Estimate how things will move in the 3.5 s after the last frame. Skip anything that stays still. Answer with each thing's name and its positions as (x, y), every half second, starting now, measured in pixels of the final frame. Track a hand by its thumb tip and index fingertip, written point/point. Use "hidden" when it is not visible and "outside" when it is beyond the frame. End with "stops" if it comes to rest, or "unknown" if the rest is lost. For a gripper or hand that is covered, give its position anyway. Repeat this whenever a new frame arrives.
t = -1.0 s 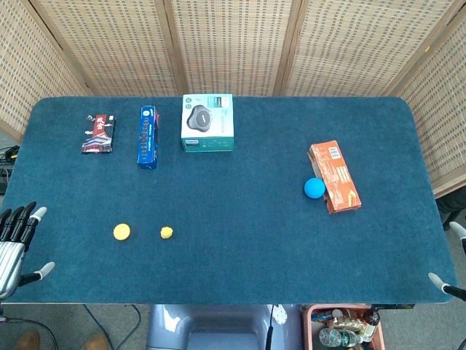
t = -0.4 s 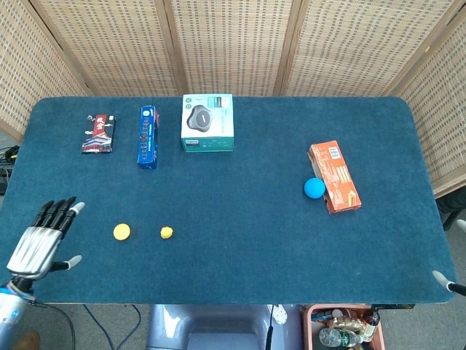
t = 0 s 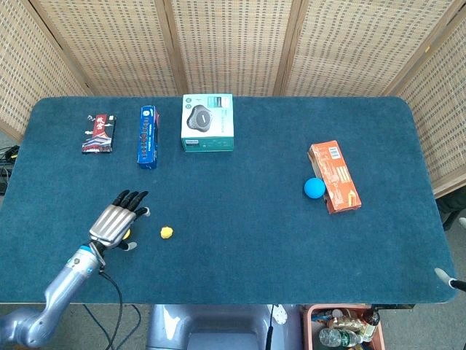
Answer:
small yellow scalloped piece: (167, 233) (167, 233) (167, 232) (161, 227) (127, 222) (114, 231) (119, 231) (122, 231)
left robot hand: (135, 245)/(149, 214) (155, 240)/(164, 220) (161, 238)/(168, 224) (156, 234)/(161, 220) (124, 230)/(127, 215) (111, 237)/(114, 224) (115, 237)/(121, 215) (116, 238)/(126, 202)
right robot hand: (437, 270)/(460, 219) (436, 269)/(459, 218) (436, 268)/(459, 218) (435, 269)/(458, 218) (431, 270)/(453, 219) stops

